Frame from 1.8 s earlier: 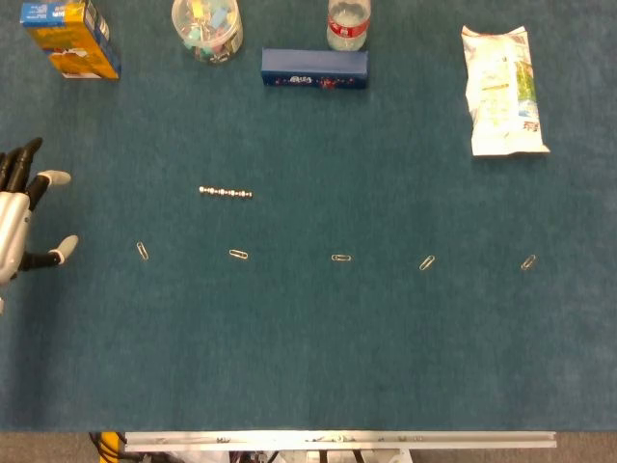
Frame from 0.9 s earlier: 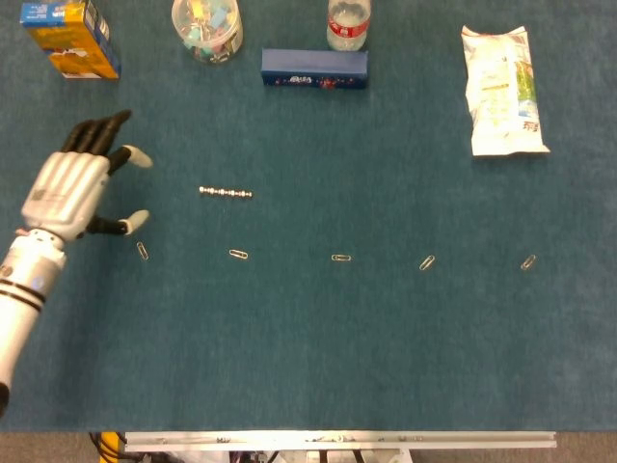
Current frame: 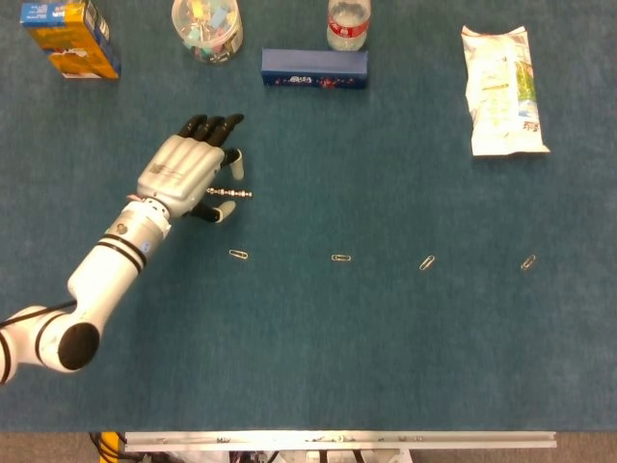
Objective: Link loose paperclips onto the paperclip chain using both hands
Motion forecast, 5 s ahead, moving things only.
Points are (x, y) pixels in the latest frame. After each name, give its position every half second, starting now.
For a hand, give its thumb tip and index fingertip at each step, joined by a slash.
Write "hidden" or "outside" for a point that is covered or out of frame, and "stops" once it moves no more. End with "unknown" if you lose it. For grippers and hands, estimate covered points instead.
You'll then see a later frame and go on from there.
left hand: (233, 204)/(239, 177) (234, 194)/(239, 174) (229, 197)/(232, 180) (235, 200)/(236, 185) (238, 199)/(238, 186) (239, 198)/(239, 186) (236, 198)/(235, 187) (234, 198)/(232, 188) (236, 198)/(230, 189) (237, 197)/(230, 189) (227, 199)/(219, 191)

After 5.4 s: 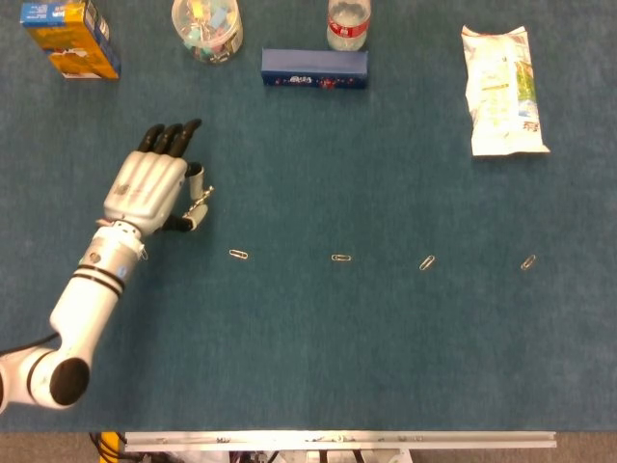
magnetic bead chain: (194, 206) (170, 231) (152, 236) (158, 233) (188, 231) (229, 236) (248, 239) (255, 230) (275, 212) (318, 201) (368, 204)
metal paperclip: (238, 255) (238, 255) (238, 255) (238, 255) (238, 255) (238, 255) hidden (249, 250) (262, 237) hidden hidden
left hand: (205, 206)/(197, 198) (182, 230)/(173, 222) (163, 236)/(153, 230) (169, 233)/(159, 226) (200, 231)/(190, 223) (240, 237)/(231, 229) (258, 240)/(249, 232) (266, 231)/(257, 223) (287, 213)/(278, 205) (330, 203)/(323, 194) (378, 208)/(372, 198)

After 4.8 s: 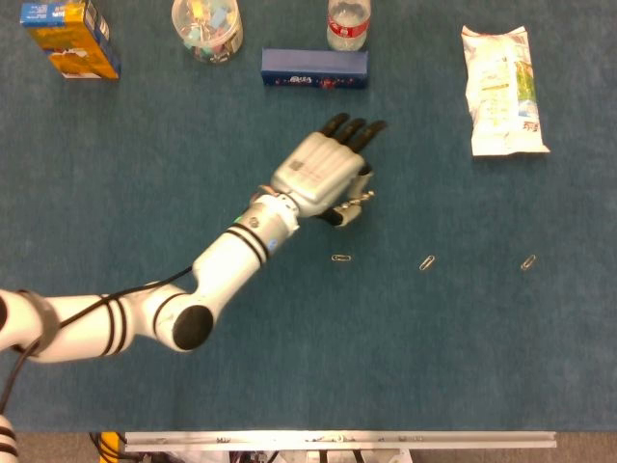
magnetic bead chain: (348, 204) (397, 204) (394, 186) (389, 182) stops
left hand: (360, 207)/(353, 198) (406, 209)/(401, 199) (397, 187)/(410, 154) (337, 174)/(370, 107) (218, 171)/(233, 108) (99, 212)/(97, 164) (47, 235)/(37, 194) (29, 238)/(18, 199) (11, 229)/(2, 190) (0, 233)/(0, 193) outside
right hand: outside outside outside outside outside (598, 118)/(599, 66) (516, 117)/(507, 78) (455, 124)/(440, 99) (414, 153)/(397, 134) (399, 174)/(382, 157) (392, 184)/(377, 167)

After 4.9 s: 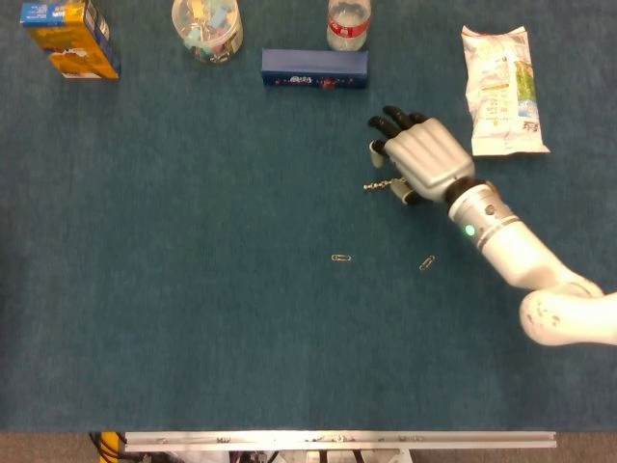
magnetic bead chain: (389, 182) (389, 182) (389, 182) (389, 182) (390, 184) (393, 195) stops
right hand: (393, 181)/(378, 166) (388, 195)/(373, 174) (381, 198)/(370, 179) (378, 197)/(370, 179) (378, 201)/(369, 186) (387, 212)/(379, 199) (382, 202)/(375, 188) (381, 205)/(373, 192) stops

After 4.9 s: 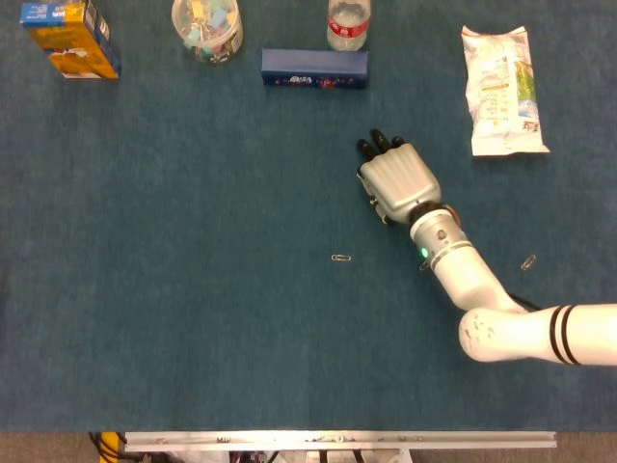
magnetic bead chain: (391, 195) (391, 195) (393, 196) (404, 196) (415, 201) (418, 209) (423, 221) (432, 240) (436, 252) (435, 256) (446, 236)
metal paperclip: hidden hidden hidden hidden hidden (413, 221) (418, 231) (429, 251) (433, 264) (432, 267) (441, 247)
metal paperclip: hidden hidden hidden hidden hidden (414, 221) (419, 231) (429, 251) (433, 264) (433, 267) (442, 247)
metal paperclip: (427, 262) (427, 262) (427, 262) (427, 262) (427, 262) (427, 262) (427, 262) (427, 262) (426, 263) (426, 264) (434, 245)
right hand: (377, 205)/(371, 195) (377, 205)/(373, 196) (381, 205)/(377, 197) (396, 203)/(393, 194) (409, 207)/(407, 198) (414, 213)/(414, 204) (421, 226)/(420, 217) (433, 245)/(430, 235) (437, 257)/(434, 247) (436, 260)/(434, 250) (448, 241)/(445, 231)

